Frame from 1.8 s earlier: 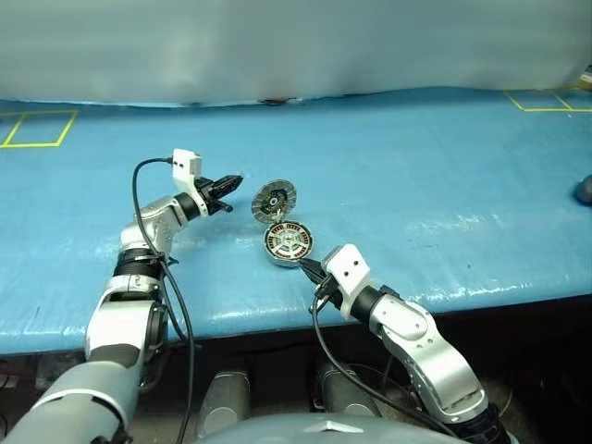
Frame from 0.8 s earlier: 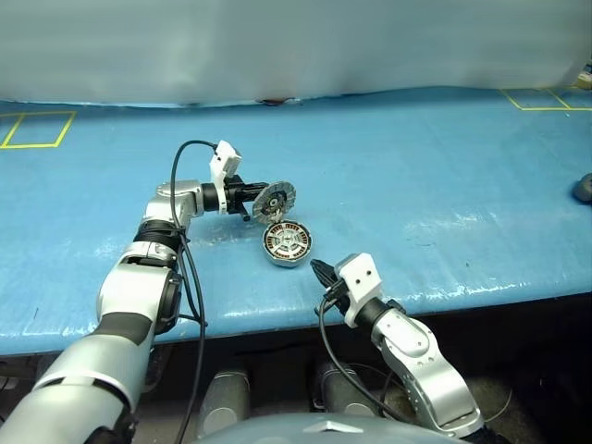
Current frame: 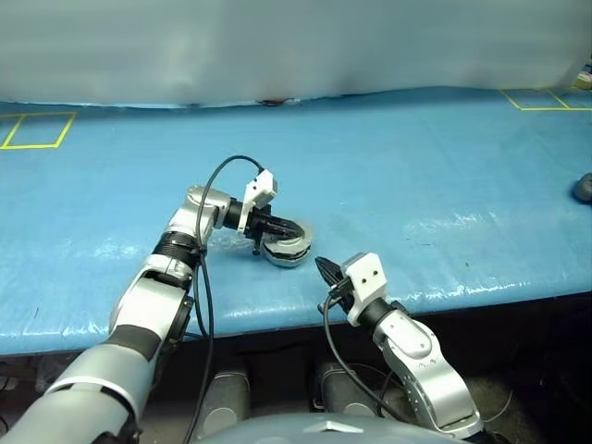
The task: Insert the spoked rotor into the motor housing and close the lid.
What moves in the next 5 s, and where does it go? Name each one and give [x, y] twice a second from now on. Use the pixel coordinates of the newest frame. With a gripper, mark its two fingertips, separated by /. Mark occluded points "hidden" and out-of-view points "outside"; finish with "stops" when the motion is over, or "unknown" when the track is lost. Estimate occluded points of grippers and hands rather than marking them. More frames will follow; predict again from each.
left gripper: [303, 231]/[302, 235] [301, 240]/[300, 243] [299, 239]/[297, 242] [297, 239]/[295, 242] [298, 244]/[297, 247] [296, 239]/[294, 242] [292, 236]/[290, 239] [289, 235]/[287, 239] [285, 235]/[283, 239] stops
right gripper: [314, 259]/[317, 257] [315, 258]/[318, 256] [314, 257]/[317, 256] [314, 254]/[317, 252] [319, 250]/[322, 250] [306, 243]/[329, 247] [302, 250]/[314, 263] [293, 246]/[302, 267] [281, 238]/[291, 266] [286, 239]/[294, 263] [290, 240]/[296, 261]

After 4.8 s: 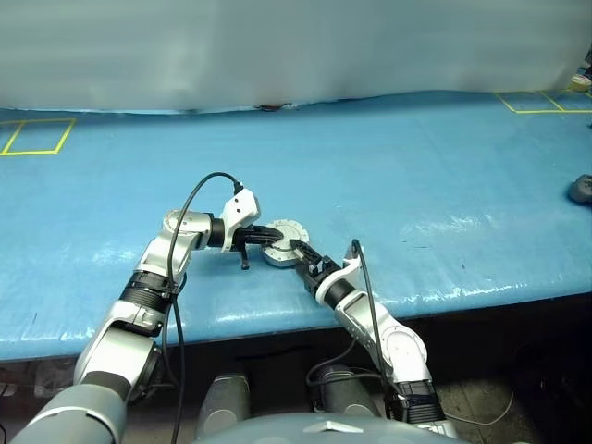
round silver motor housing with hinged lid: [285, 243] [284, 242] [283, 241] [284, 241] [285, 240] [293, 237] [297, 225] [288, 212] [273, 215] [260, 222] [255, 231]
left gripper: [283, 235]/[281, 238] [282, 234]/[280, 236] [279, 232]/[278, 235] [278, 230]/[276, 233] [271, 218]/[269, 221] [236, 191]/[234, 195] [240, 222]/[239, 228] [253, 221]/[260, 242] [253, 220]/[260, 243] [247, 215]/[255, 239] [247, 212]/[255, 238]
right gripper: [290, 240]/[296, 261] [290, 242]/[295, 261] [292, 243]/[296, 260] [293, 243]/[297, 260] [295, 242]/[299, 258] [304, 239]/[306, 254] [309, 228]/[310, 244] [302, 217]/[302, 233] [287, 219]/[289, 235] [277, 225]/[279, 241] [270, 237]/[274, 252]

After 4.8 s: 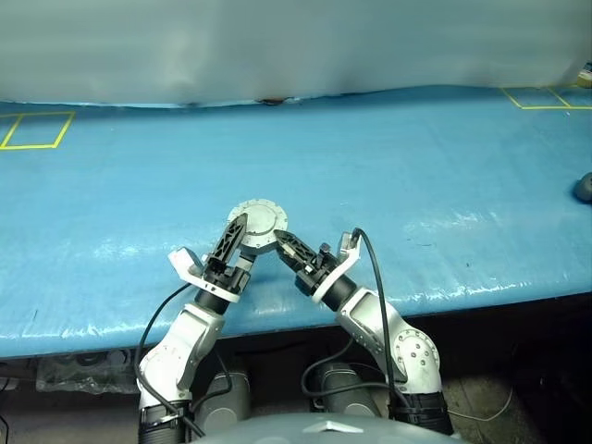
round silver motor housing with hinged lid: [257, 227] [251, 238] [251, 237] [251, 238] [242, 231] [229, 218] [219, 205] [209, 191] [203, 193] [198, 200] [200, 205]
left gripper: [246, 213]/[254, 239] [248, 212]/[255, 238] [249, 214]/[254, 238] [250, 216]/[254, 239] [240, 210]/[244, 233] [226, 199]/[230, 220] [215, 186]/[218, 206] [205, 174]/[207, 192] [197, 172]/[199, 193] [193, 184]/[195, 207] [208, 223]/[199, 246]
right gripper: [274, 230]/[277, 246] [264, 247]/[269, 261] [264, 247]/[269, 261] [263, 240]/[271, 261] [269, 238]/[280, 261] [274, 243]/[290, 255] [274, 248]/[298, 247] [274, 253]/[306, 238] [274, 257]/[308, 237] stops

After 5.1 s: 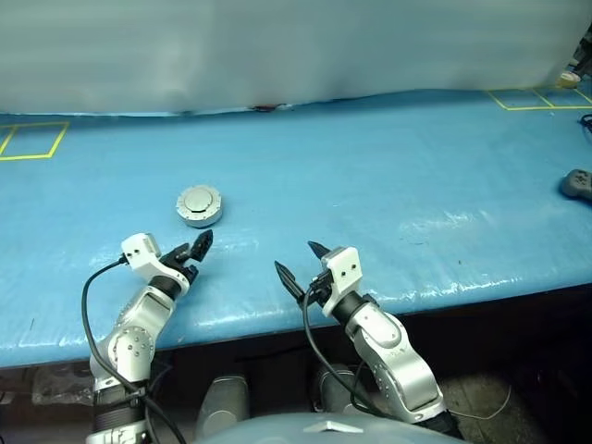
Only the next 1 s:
left gripper: [211, 230]/[200, 253] [202, 222]/[240, 236] [223, 241]/[254, 265]
right gripper: [275, 261]/[308, 241] [290, 260]/[322, 241] [297, 265]/[329, 244]

